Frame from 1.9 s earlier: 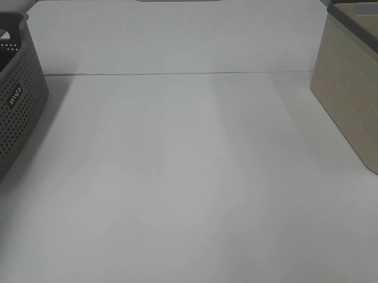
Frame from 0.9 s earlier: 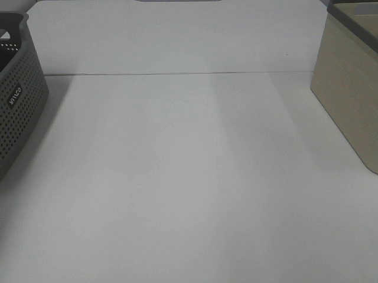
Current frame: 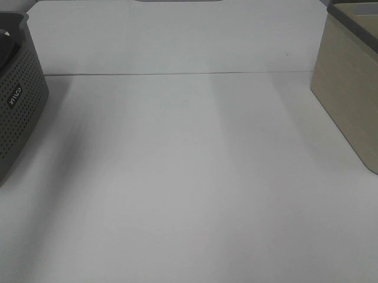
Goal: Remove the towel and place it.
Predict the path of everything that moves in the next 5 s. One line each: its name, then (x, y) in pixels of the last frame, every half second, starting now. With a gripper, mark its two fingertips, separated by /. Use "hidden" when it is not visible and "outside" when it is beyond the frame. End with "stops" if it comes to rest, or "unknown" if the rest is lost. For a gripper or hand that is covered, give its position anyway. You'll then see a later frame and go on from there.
dark grey towel: (6, 52) (62, 52) (80, 62) (93, 72) (95, 74) (100, 76) (110, 81) (115, 83) (128, 62) (159, 50) (198, 66)
right gripper: outside outside outside (241, 113)/(253, 70) (157, 132)/(176, 91) (126, 151)/(147, 110) (135, 132)/(145, 114) (146, 120)/(150, 114) (190, 79)/(194, 74) (227, 40)/(230, 35) outside

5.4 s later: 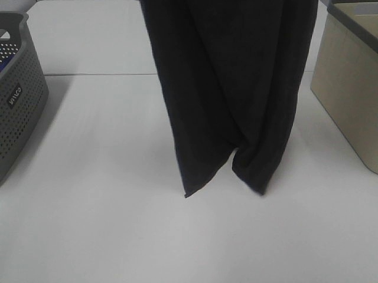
dark grey towel: (229, 79) (178, 60) (171, 53) (188, 49) (205, 45) (203, 47) (200, 50) (192, 48) (183, 48) (180, 57) (189, 71)

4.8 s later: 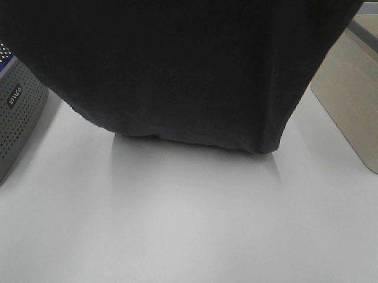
dark grey towel: (180, 65) (189, 112) (189, 180) (190, 200) (191, 204) (193, 208) stops

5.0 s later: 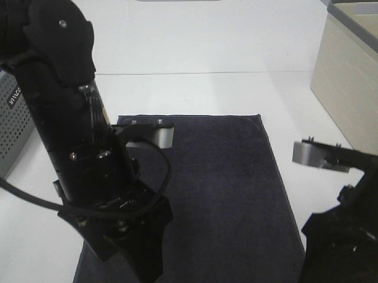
left gripper: (104, 260)/(151, 282) (103, 188)/(147, 207) (65, 131)/(108, 140) (36, 88)/(79, 90) (45, 103)/(90, 101) (72, 110)/(111, 109) (95, 123)/(129, 119) (101, 127)/(134, 122) (104, 126)/(136, 121) (124, 128)/(151, 124) (137, 130)/(141, 128)
right gripper: outside (293, 170)/(337, 169) (300, 115)/(340, 121) (300, 72)/(336, 84) (274, 84)/(309, 94) (262, 90)/(295, 99) (254, 111)/(284, 118) (252, 119)/(281, 126) (250, 119)/(279, 125) (236, 122)/(258, 126) (247, 125)/(250, 127)

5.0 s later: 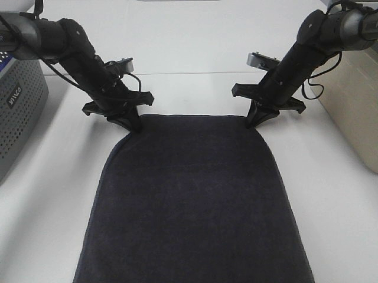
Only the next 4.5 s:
dark grey towel: (193, 208) (193, 206) (199, 188) (195, 175) (194, 170) (193, 172) (194, 179) (194, 182) (194, 184) (194, 187)
left gripper: (137, 130)/(141, 128) (138, 127)/(142, 124) (140, 85)/(143, 82) (138, 54)/(142, 51) (138, 46)/(143, 43) (139, 51)/(143, 48) (140, 65)/(144, 61) (140, 72)/(145, 68) (140, 74)/(146, 70) (141, 77)/(148, 73)
right gripper: (247, 125)/(250, 127) (248, 119)/(250, 120) (248, 71)/(251, 74) (248, 49)/(252, 52) (247, 40)/(250, 43) (245, 44)/(249, 47) (244, 58)/(247, 62) (242, 62)/(246, 66) (241, 60)/(245, 65) (238, 63)/(244, 68)

